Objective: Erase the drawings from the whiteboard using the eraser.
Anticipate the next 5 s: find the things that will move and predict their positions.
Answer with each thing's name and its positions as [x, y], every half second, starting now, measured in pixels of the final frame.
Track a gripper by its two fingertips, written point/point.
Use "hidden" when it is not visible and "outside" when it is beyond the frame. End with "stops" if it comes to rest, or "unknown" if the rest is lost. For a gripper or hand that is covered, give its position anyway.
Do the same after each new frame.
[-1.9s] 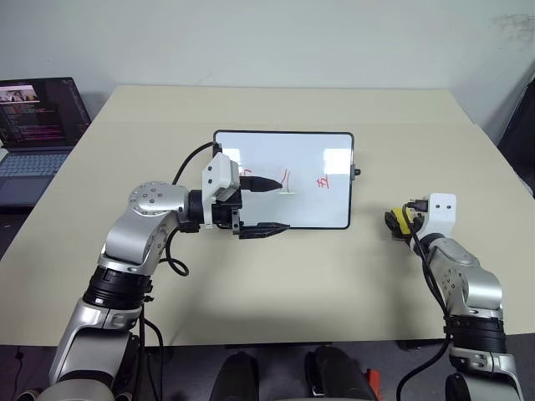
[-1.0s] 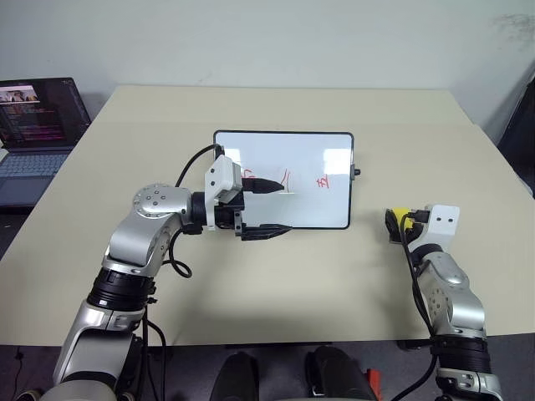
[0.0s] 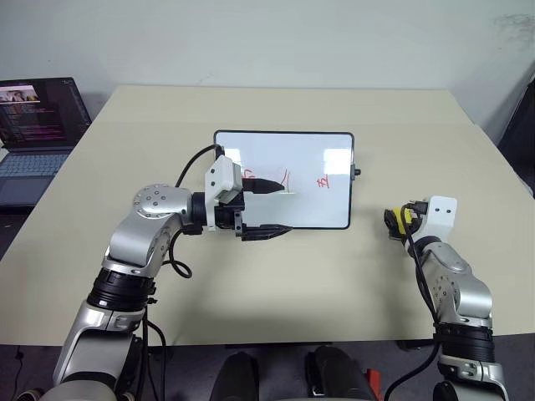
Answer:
yellow and black eraser: [404, 223] [405, 222] [376, 211] [310, 196] [260, 180] [239, 176] hidden hidden hidden hidden hidden
left gripper: [285, 189]/[293, 228] [285, 190]/[293, 230] [244, 187]/[263, 219] [204, 185]/[230, 210] [189, 186]/[217, 208] [192, 191]/[220, 211] [196, 190]/[224, 210] [201, 189]/[228, 209] stops
right gripper: [385, 209]/[422, 203] [390, 211]/[412, 208] [359, 204]/[379, 198] [294, 197]/[311, 183] [248, 187]/[260, 169] [232, 183]/[239, 166] [237, 186]/[243, 169] [242, 190]/[247, 172] [243, 182]/[249, 165] [246, 174]/[252, 156] [247, 178]/[252, 161]

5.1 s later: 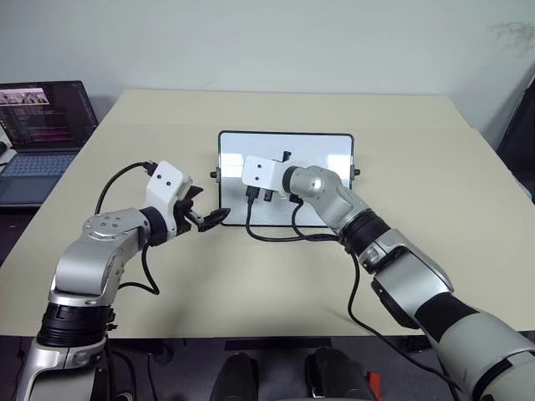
yellow and black eraser: hidden hidden hidden hidden hidden hidden hidden [281, 195] [338, 188] [328, 209] [318, 205]
left gripper: [204, 189]/[231, 209] [204, 190]/[232, 209] [205, 190]/[232, 209] [206, 189]/[232, 209] [206, 189]/[233, 209] [206, 189]/[234, 209] [208, 189]/[235, 209] [214, 188]/[239, 209] [227, 182]/[252, 204] [233, 183]/[256, 205] [238, 182]/[261, 206]
right gripper: [247, 179]/[252, 162] [247, 188]/[252, 171] [252, 190]/[256, 173] [253, 175]/[257, 159] [256, 183]/[260, 166] [259, 191]/[262, 173] [265, 198]/[270, 181] [268, 200]/[282, 184] [318, 189]/[337, 175] [311, 211]/[329, 197] [302, 208]/[318, 194]

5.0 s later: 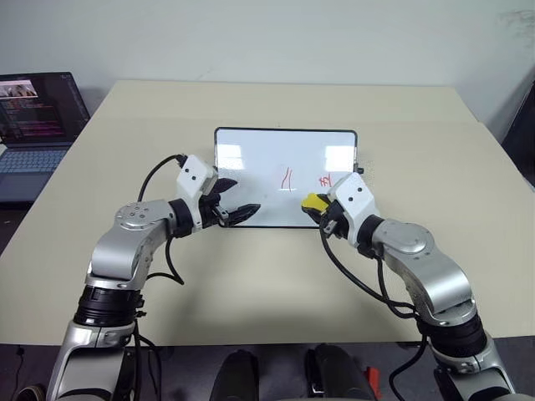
yellow and black eraser: [318, 205] [303, 177] [292, 190] [294, 178] [288, 190] [290, 184] [293, 196] [299, 175] [288, 186] [280, 183] [273, 200]
left gripper: [238, 182]/[261, 206] [236, 186]/[258, 210] [237, 185]/[259, 208] [237, 189]/[259, 212] [238, 190]/[260, 213] [238, 190]/[261, 214] [238, 190]/[261, 214] [238, 191]/[261, 215] [239, 193]/[261, 217] stops
right gripper: [302, 208]/[318, 194] [292, 180]/[306, 166] [280, 195]/[293, 180] [285, 183]/[296, 168] [279, 196]/[288, 180] [283, 190]/[290, 174] [286, 204]/[293, 186] [291, 182]/[298, 165] [278, 192]/[289, 176] [270, 187]/[281, 172] [262, 204]/[273, 189]

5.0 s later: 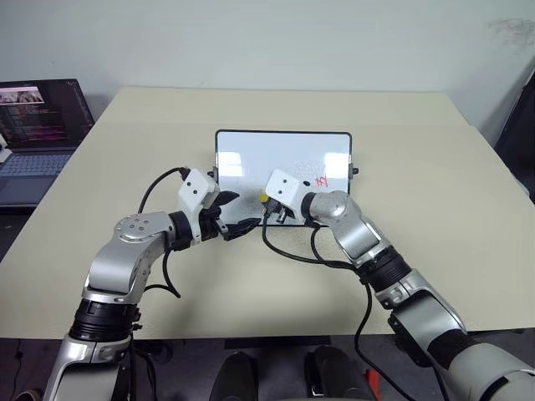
yellow and black eraser: [273, 200] [288, 169] [293, 182] [333, 179] [347, 209] [342, 195] [331, 176] [335, 180] [331, 199] [326, 198] [334, 173]
left gripper: [240, 195]/[262, 219] [241, 195]/[263, 219] [244, 194]/[266, 218] [252, 187]/[274, 213] [262, 182]/[282, 209] [267, 185]/[286, 212] [269, 189]/[287, 217] stops
right gripper: [262, 204]/[273, 189] [277, 172]/[290, 158] [281, 185]/[295, 171] [315, 178]/[333, 165] [330, 207]/[348, 196] [326, 193]/[345, 182] [319, 177]/[334, 165] [323, 182]/[337, 169] [320, 202]/[334, 188] [315, 201]/[329, 187] [323, 176]/[336, 162]

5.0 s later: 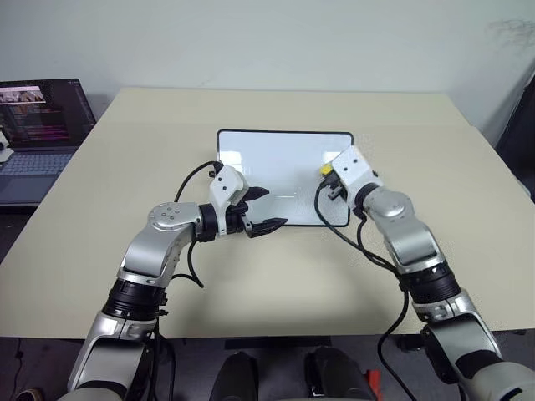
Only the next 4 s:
yellow and black eraser: [334, 173] [318, 195] [334, 191] [360, 211] [386, 231] [390, 234] [394, 237] stops
left gripper: [270, 191]/[288, 220] [270, 192]/[288, 220] [270, 191]/[288, 220] [289, 194]/[304, 226] [308, 197]/[320, 232] [325, 216]/[330, 255] [324, 213]/[330, 251] [278, 203]/[299, 231] [180, 226]/[217, 232]
right gripper: [323, 176]/[336, 162] [307, 198]/[320, 184] [323, 195]/[336, 180] [347, 211]/[364, 200] [372, 226]/[393, 221] [379, 227]/[399, 222] [380, 220]/[405, 216] [380, 214]/[421, 212] [393, 256]/[434, 259]

